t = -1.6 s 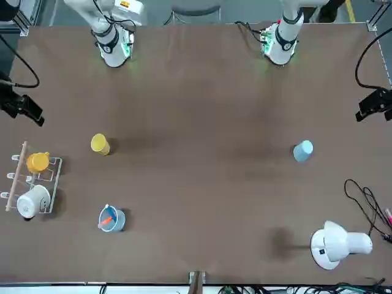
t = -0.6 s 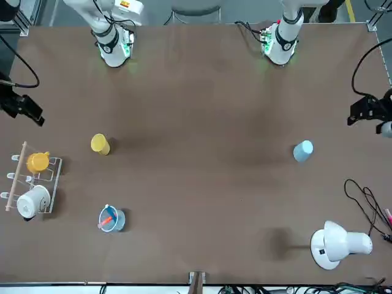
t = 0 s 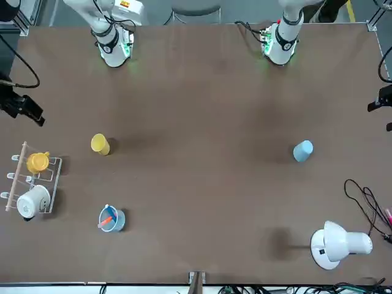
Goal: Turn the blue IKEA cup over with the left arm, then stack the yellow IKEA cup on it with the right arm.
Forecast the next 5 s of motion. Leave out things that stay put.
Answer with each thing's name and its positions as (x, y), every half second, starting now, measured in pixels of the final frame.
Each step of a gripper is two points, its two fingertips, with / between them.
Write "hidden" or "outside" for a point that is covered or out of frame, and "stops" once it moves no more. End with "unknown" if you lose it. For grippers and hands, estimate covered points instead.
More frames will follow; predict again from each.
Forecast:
right gripper: (369, 110)/(387, 129) (362, 112)/(372, 136) (354, 114)/(357, 143) (341, 119)/(343, 146) (328, 125)/(330, 149) (320, 131)/(322, 155) (316, 138)/(317, 161) (310, 141)/(310, 165) (304, 143)/(301, 167) (300, 144)/(297, 167) (296, 146)/(295, 168)

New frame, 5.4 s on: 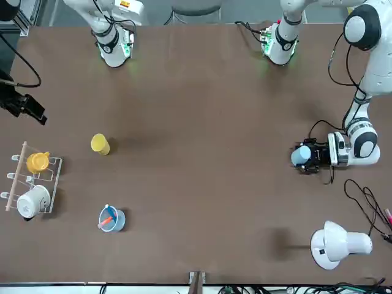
blue cup: (301, 156) (302, 157) (303, 160) (288, 160) (268, 161) (258, 159) (243, 150) (227, 148) (216, 143) (214, 136) (214, 135)
left gripper: (43, 124)/(47, 119) (43, 124)/(47, 119) (43, 124)/(47, 119) (44, 124)/(47, 119) (45, 124)/(48, 119) (45, 124)/(48, 119) (45, 124)/(48, 119) (45, 124)/(48, 119) (45, 125)/(48, 119) (47, 126)/(50, 121) (51, 130)/(53, 125)
right gripper: (296, 148)/(295, 167) (298, 150)/(297, 168) (298, 152)/(298, 170) (286, 153)/(284, 172) (268, 154)/(265, 173) (258, 152)/(255, 172) (244, 142)/(239, 162) (227, 140)/(223, 159) (218, 134)/(214, 153) (216, 126)/(213, 146) (216, 126)/(213, 146)

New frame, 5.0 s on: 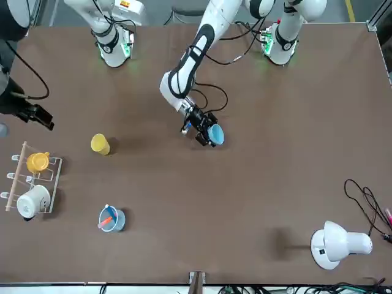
left gripper: (51, 130)/(53, 125) (56, 134)/(59, 129) (64, 138)/(67, 134) (76, 137)/(78, 132) (87, 136)/(89, 131) (94, 135)/(96, 130) (98, 137)/(100, 131) (101, 140)/(102, 134) (102, 142)/(103, 136) (101, 143)/(103, 138) (98, 144)/(100, 139)
right gripper: (216, 126)/(213, 146) (216, 128)/(212, 148) (216, 130)/(210, 149) (216, 131)/(208, 149) (215, 132)/(206, 148) (213, 129)/(203, 144) (219, 122)/(212, 138) (251, 135)/(259, 155) (301, 136)/(329, 152) (347, 117)/(381, 126) (350, 119)/(382, 124)

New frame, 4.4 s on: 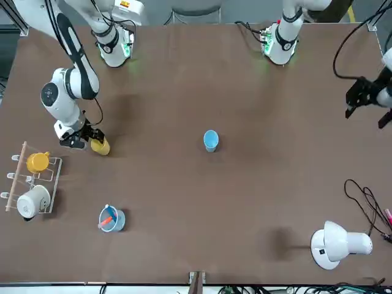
yellow cup: (100, 144) (100, 144) (99, 144) (106, 147) (117, 151) (139, 148) (163, 142) (181, 134) (194, 127) (202, 124) (206, 127)
left gripper: (102, 143)/(104, 137) (99, 144)/(101, 139) (96, 145)/(98, 140) (102, 148)/(104, 144) (113, 152)/(115, 148) (136, 149)/(137, 145) (159, 143)/(162, 138) (177, 135)/(181, 131) (190, 128)/(195, 124) (197, 126)/(203, 123) (201, 129)/(207, 126)
right gripper: (347, 117)/(380, 127) (349, 119)/(381, 125) (352, 121)/(382, 123) (356, 123)/(386, 122) (362, 125)/(391, 122) (363, 120)/(391, 116) (368, 117)/(391, 114) (374, 117)/(391, 115) (375, 117)/(391, 115) (377, 117)/(391, 115) (383, 116)/(391, 115)

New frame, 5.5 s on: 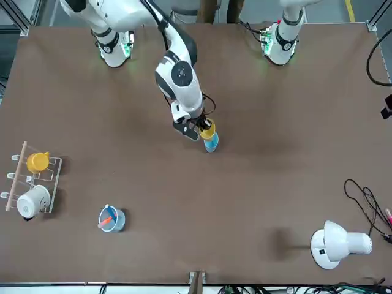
yellow cup: (207, 130) (209, 132) (210, 133) (210, 135) (209, 136) stops
left gripper: (202, 131)/(208, 129) (205, 133)/(211, 130) (205, 135)/(211, 132) (205, 136)/(211, 134) (205, 137)/(211, 135) (206, 139)/(211, 135) (208, 143)/(212, 137) (201, 155)/(206, 148) (162, 172)/(165, 163) (124, 179)/(126, 169) (82, 171)/(83, 161)

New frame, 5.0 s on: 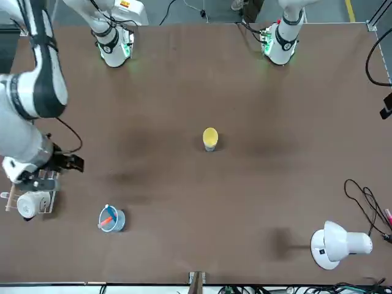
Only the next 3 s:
left gripper: (82, 171)/(83, 161) (47, 156)/(49, 149) (24, 138)/(28, 132) (25, 134)/(28, 128) (26, 130)/(29, 124) (28, 128)/(32, 123) (29, 128)/(33, 123)

